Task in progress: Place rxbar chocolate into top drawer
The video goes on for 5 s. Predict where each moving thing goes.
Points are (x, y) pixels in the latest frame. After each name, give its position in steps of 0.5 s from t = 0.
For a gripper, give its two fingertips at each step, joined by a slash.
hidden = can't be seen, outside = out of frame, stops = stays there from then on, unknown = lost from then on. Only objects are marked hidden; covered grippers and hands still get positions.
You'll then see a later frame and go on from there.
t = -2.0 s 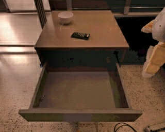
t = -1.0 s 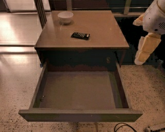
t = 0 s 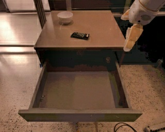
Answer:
robot gripper: (126, 50)/(122, 18) (123, 48)/(117, 17) (115, 43)/(108, 14) (107, 40)/(100, 13) (100, 39)/(94, 14) (96, 39)/(91, 15) (92, 40)/(86, 16) (88, 42)/(83, 20) (86, 44)/(81, 22) (85, 46)/(80, 25) (84, 46)/(79, 26)

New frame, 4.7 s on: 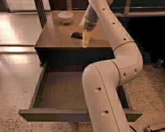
robot gripper: (85, 46)/(80, 26) (83, 46)/(79, 26) (82, 47)/(78, 28) (81, 48)/(78, 30) (80, 48)/(77, 32) (79, 47)/(77, 33) (79, 47)/(77, 34) (78, 44)/(76, 35) (77, 40)/(76, 36) (76, 38)/(75, 34) (74, 32)/(73, 30)

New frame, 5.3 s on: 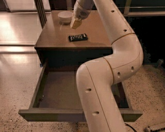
robot gripper: (73, 28)/(71, 27) (73, 29)/(71, 26) (72, 30)/(71, 26) (73, 33)/(71, 23) (75, 39)/(73, 16) (76, 42)/(74, 21) (76, 45)/(75, 25) (75, 46)/(75, 27) (75, 48)/(75, 29) (75, 49)/(75, 31) (75, 49)/(74, 32)

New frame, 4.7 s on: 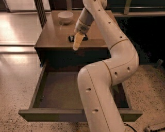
black rxbar chocolate bar: (78, 38) (78, 38) (78, 38) (78, 39) (78, 39) (78, 40) (77, 39) (75, 37) (74, 36) (71, 33) (69, 35)
robot gripper: (75, 49)/(75, 31) (74, 49)/(74, 33) (74, 48)/(73, 35) (74, 48)/(73, 36) (73, 47)/(73, 36) (73, 46)/(72, 39) (71, 44)/(70, 37) (69, 41)/(69, 35) (68, 40)/(67, 34) (64, 37)/(63, 31) (62, 39)/(61, 34)

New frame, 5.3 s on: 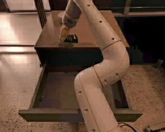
black rxbar chocolate bar: (68, 38) (71, 43) (72, 45) (71, 42) (70, 35) (68, 34) (65, 38) (64, 38) (64, 39) (61, 37) (61, 37)
robot gripper: (61, 42)/(59, 37) (64, 47)/(62, 43) (65, 49)/(63, 45) (64, 46)/(62, 42) (61, 37)/(59, 34) (58, 35)/(57, 32) (54, 38)/(54, 35) (54, 37)/(53, 35) (54, 36)/(53, 34) (51, 34)/(51, 32) (51, 34)/(51, 32)

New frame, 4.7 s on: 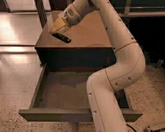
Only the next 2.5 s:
black rxbar chocolate bar: (61, 37) (61, 37) (61, 40) (62, 58) (64, 75) (64, 75)
robot gripper: (51, 34)/(51, 32) (51, 34)/(51, 32) (52, 34)/(53, 33) (50, 31)/(62, 32) (48, 28)/(68, 31) (53, 21)/(77, 25)

